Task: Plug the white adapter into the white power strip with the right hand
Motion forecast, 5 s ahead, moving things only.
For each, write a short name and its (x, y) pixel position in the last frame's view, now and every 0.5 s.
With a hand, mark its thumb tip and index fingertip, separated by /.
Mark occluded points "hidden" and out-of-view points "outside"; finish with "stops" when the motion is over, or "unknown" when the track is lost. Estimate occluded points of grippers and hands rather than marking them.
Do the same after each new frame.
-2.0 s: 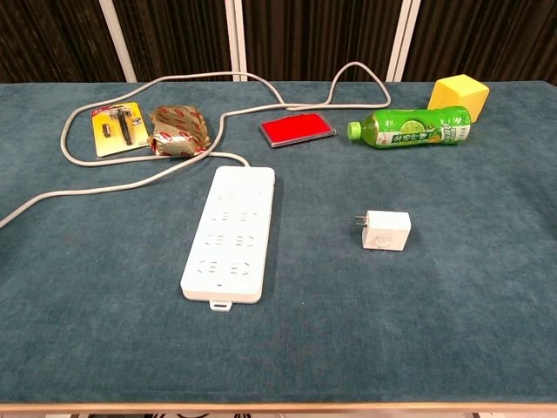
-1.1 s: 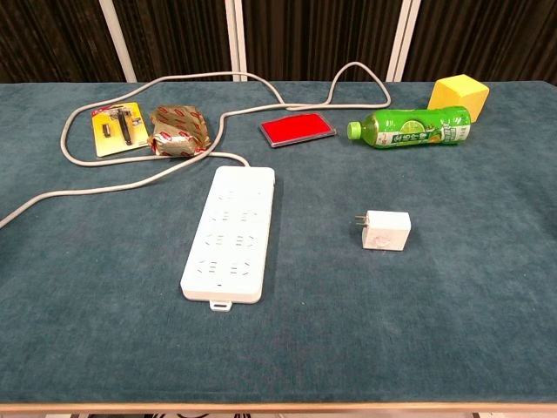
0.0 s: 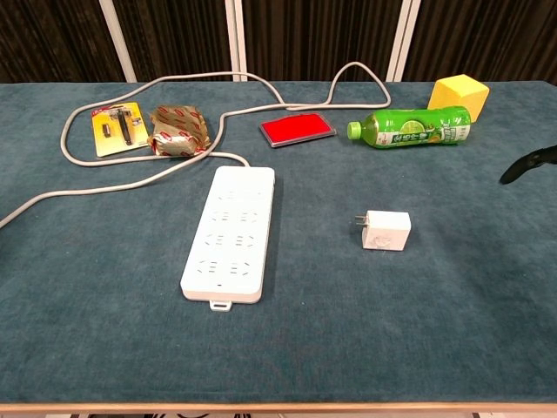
white adapter: (386, 230) (386, 230) (386, 230) (384, 230) (376, 229) (357, 223) (352, 221) stops
robot hand: (555, 228)/(502, 181) (501, 267)/(441, 221) (476, 271)/(425, 227) (462, 272)/(415, 229) (447, 268)/(401, 226) (423, 254)/(376, 211) (412, 213)/(374, 155) (403, 200)/(379, 129) (370, 229)/(361, 168) (360, 225)/(355, 192) (349, 229)/(347, 199)

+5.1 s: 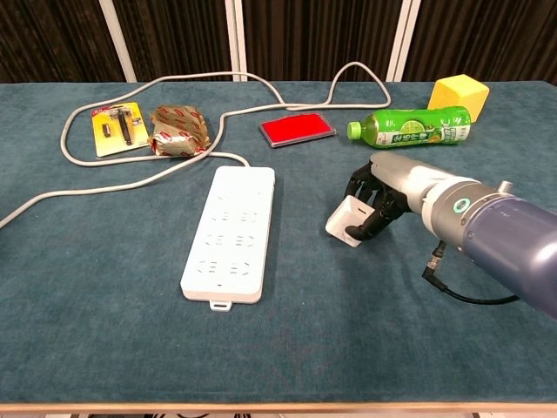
white adapter: (352, 221) (346, 218) (333, 192) (310, 166) (281, 162) (276, 164) (255, 169) (259, 172) (260, 173) stops
robot hand: (347, 230)/(346, 199) (339, 228)/(341, 197) (329, 202)/(325, 172) (307, 176)/(297, 144) (275, 171)/(265, 139) (269, 172)/(262, 140) (250, 178)/(242, 146) (256, 180)/(245, 150) (257, 181)/(246, 151) stops

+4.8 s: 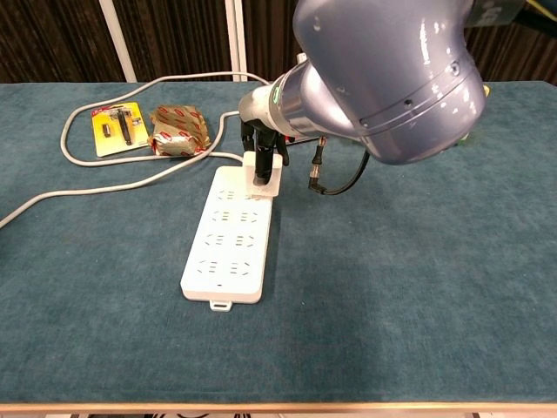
white adapter: (262, 174) (262, 176) (260, 179) (251, 180) (249, 181) (247, 181) (242, 180) (242, 180) (236, 183) (247, 187) (247, 187)
white power strip: (231, 234) (231, 234) (230, 235) (228, 237) (227, 237) (224, 238) (220, 238) (220, 238) (215, 239) (220, 244) (221, 245)
robot hand: (259, 183)/(248, 152) (258, 185)/(247, 155) (256, 188)/(245, 157) (250, 190)/(237, 160) (247, 191)/(236, 160) (245, 193)/(233, 161) (239, 195)/(227, 161) (239, 198)/(226, 162) (234, 200)/(219, 165) (244, 205)/(227, 175) (254, 219)/(219, 158)

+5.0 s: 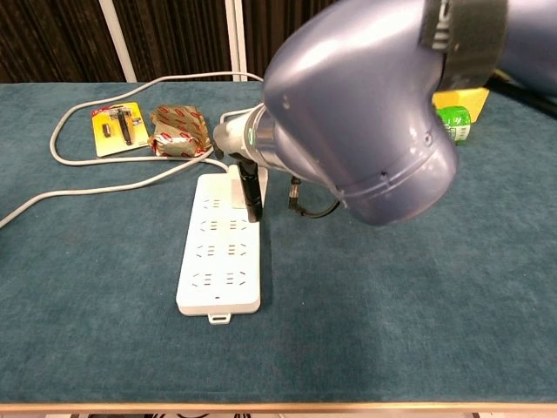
robot hand: (254, 219)/(219, 158) (259, 191)/(224, 123) (326, 158)/(286, 98) (334, 118)/(315, 120) (306, 127)/(283, 132) (276, 141)/(252, 141) (254, 153)/(235, 154) (252, 165)/(233, 165) (252, 170)/(233, 169) (252, 172)/(231, 169) (248, 173)/(227, 170)

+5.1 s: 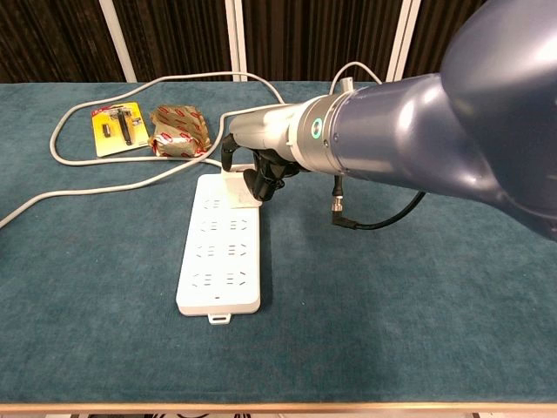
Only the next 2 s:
robot hand: (247, 173)/(226, 170) (247, 176)/(226, 171) (253, 177)/(231, 172) (250, 159)/(230, 158) (238, 85)/(224, 100)

